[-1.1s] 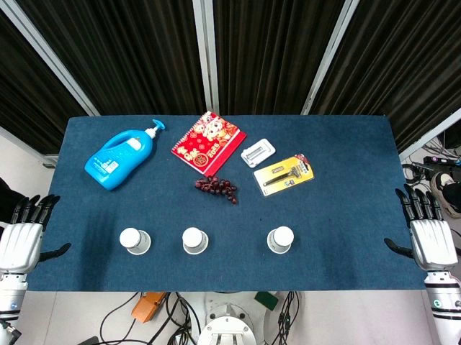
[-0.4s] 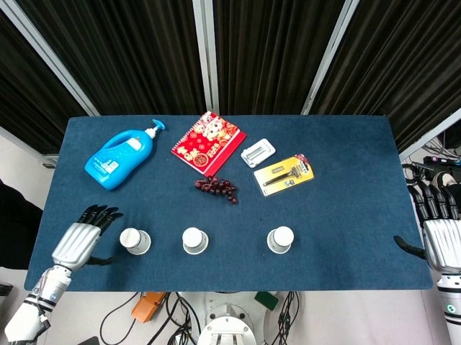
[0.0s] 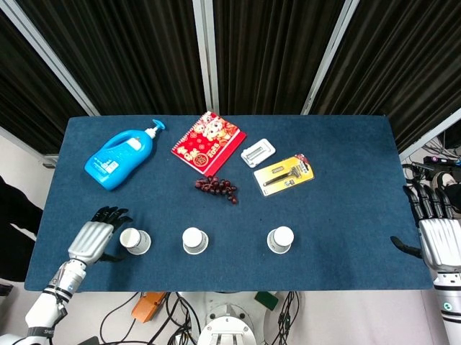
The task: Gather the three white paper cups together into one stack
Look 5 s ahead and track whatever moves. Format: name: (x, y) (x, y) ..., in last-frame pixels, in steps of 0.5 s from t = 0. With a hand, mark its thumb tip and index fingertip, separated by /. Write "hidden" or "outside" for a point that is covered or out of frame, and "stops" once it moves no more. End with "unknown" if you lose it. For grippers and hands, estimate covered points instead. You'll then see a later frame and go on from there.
white paper cup: (135, 241) (136, 240) (156, 239) (174, 239) stops
white paper cup: (280, 240) (280, 240) (280, 240) (280, 240) (280, 240) (280, 240) (280, 240) (269, 235) (222, 225) (185, 232) (181, 236)
left robot hand: (124, 257)/(133, 220) (128, 252)/(132, 224) (148, 250)/(152, 222) (166, 249)/(172, 221) (164, 249)/(172, 216) (128, 238)/(130, 204) (105, 237)/(102, 203) (100, 238)/(96, 204) (88, 243)/(83, 209) (84, 244)/(78, 210) (83, 245)/(77, 211)
right robot hand: (391, 237)/(404, 187) (390, 238)/(402, 187) (391, 239)/(403, 188) (394, 240)/(408, 190) (366, 244)/(367, 193) (313, 250)/(294, 208) (291, 245)/(273, 220) (280, 241)/(265, 217) (234, 230)/(215, 206) (194, 236)/(170, 215) (188, 239)/(162, 219)

